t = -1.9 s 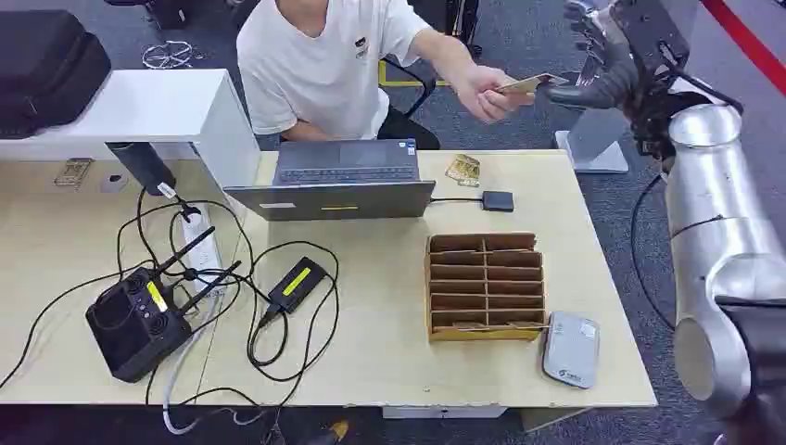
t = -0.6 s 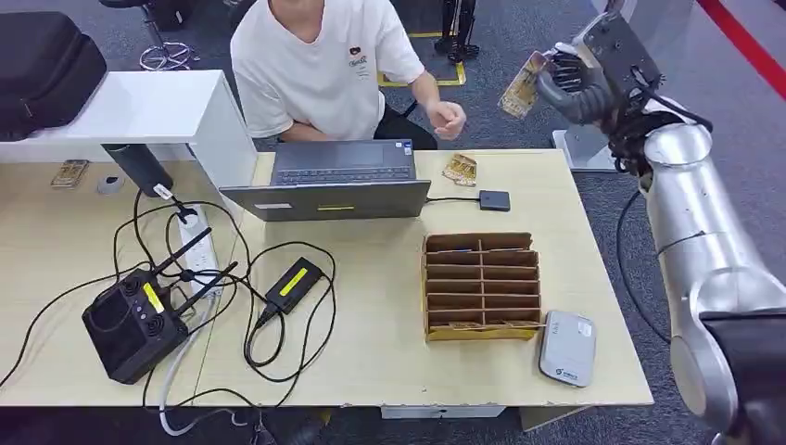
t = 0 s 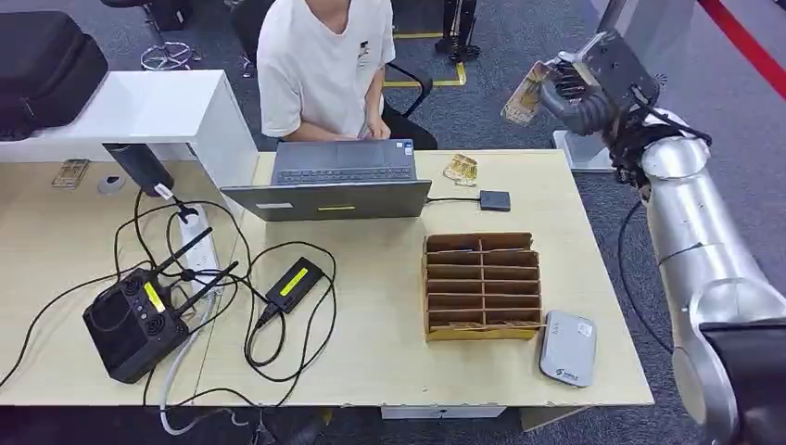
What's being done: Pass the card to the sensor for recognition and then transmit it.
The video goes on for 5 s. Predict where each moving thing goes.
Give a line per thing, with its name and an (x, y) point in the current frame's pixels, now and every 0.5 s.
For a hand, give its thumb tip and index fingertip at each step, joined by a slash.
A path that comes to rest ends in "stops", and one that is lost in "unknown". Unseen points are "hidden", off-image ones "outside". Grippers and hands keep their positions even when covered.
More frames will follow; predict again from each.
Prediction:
gold patterned card: (527, 93) (556, 156) (555, 184) (589, 200) (583, 247) (577, 271) (584, 281) (594, 300) (595, 323) (579, 314) (529, 201)
right robot hand: (544, 84)/(551, 64) (561, 151)/(560, 135) (559, 179)/(559, 165) (594, 198)/(607, 181) (587, 244)/(591, 231) (581, 267)/(582, 255) (588, 279)/(588, 266) (599, 297)/(599, 285) (601, 320)/(601, 307) (585, 311)/(583, 298) (533, 198)/(533, 184)
human hand on the right: (373, 133)/(379, 140) (314, 108)/(308, 119) (273, 60)/(265, 71) (278, 68)/(268, 76) (283, 79)/(273, 88) (284, 83)/(274, 91) (280, 76)/(270, 84) (279, 77)/(270, 85) (275, 69)/(264, 79) (273, 71)/(263, 79) (302, 93)/(293, 104)
human hand on the left: outside (394, 125)/(402, 134) (382, 70)/(391, 80) outside (373, 80)/(381, 89) stops

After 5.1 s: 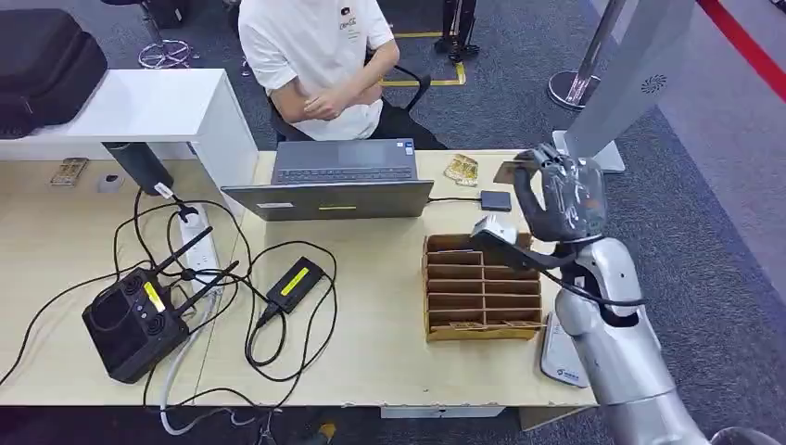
gold patterned card: (517, 173) (428, 123) hidden hidden hidden (458, 168) stops
right robot hand: (521, 171)/(522, 156) (429, 127)/(426, 109) (380, 127)/(369, 96) (387, 161)/(380, 114) (411, 198)/(421, 135) (440, 234)/(465, 160) (488, 268)/(523, 199) (519, 293)/(555, 229) (562, 288)/(615, 226) (596, 322)/(652, 264) (544, 346)/(587, 282)
human hand on the right: (309, 98)/(300, 109) (351, 104)/(337, 116) (372, 108)/(369, 125) (393, 123)/(400, 141) (421, 147)/(432, 160) (443, 166)/(458, 176) stops

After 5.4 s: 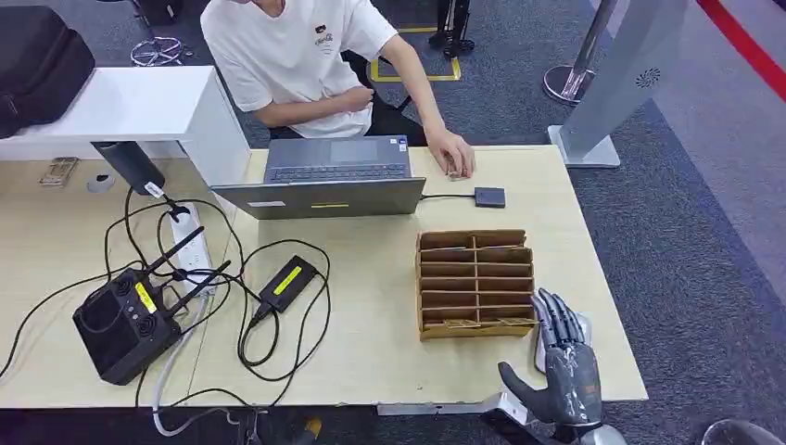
right robot hand: (502, 365)/(534, 296) (476, 376)/(499, 309) (494, 363)/(513, 299) (488, 363)/(509, 300) (483, 364)/(504, 300) (479, 362)/(500, 299) (481, 350)/(503, 288) (483, 339)/(505, 277) (495, 337)/(517, 275) (506, 333)/(525, 279) (515, 328)/(526, 294)

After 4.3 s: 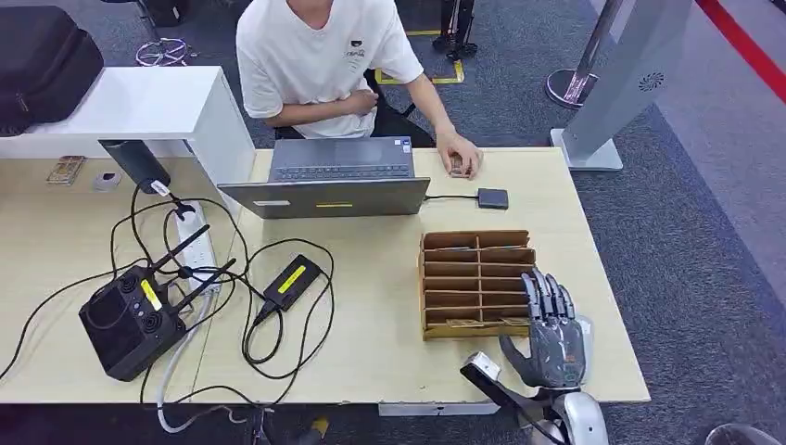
gold patterned card: (521, 322) (522, 322) (520, 327) (519, 327) (515, 322) (500, 284) (473, 224) (449, 167) (443, 146) (450, 138) (465, 160)
cardboard slotted organizer: (478, 285) (478, 285) (484, 297) (484, 299) (484, 299) (483, 298) (485, 298) (488, 298) (494, 297) stops
right robot hand: (502, 336)/(524, 274) (512, 329)/(526, 287) (519, 327)/(523, 306) (520, 326)/(521, 309) (519, 317)/(518, 299) (505, 277)/(504, 259) (480, 212)/(478, 194) (455, 151)/(453, 133) (444, 135)/(445, 109) (440, 149)/(456, 86) (502, 155)/(526, 76)
human hand on the right: (448, 170)/(464, 173) (448, 170)/(464, 173) (447, 170)/(465, 173) (446, 170)/(464, 173) (446, 170)/(464, 173) (443, 158)/(456, 163) (441, 161)/(455, 164) (440, 162)/(455, 164) (441, 140)/(457, 147) (453, 132)/(470, 140) (454, 145)/(475, 149)

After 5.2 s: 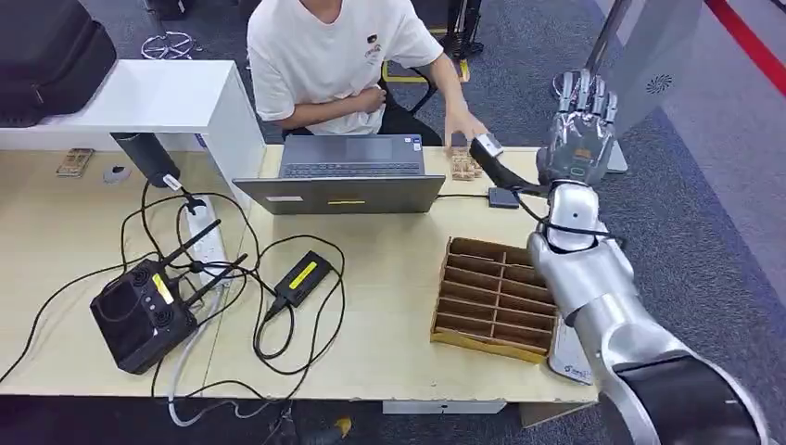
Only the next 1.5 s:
right robot hand: (542, 151)/(567, 74) (674, 172)/(704, 118) outside outside

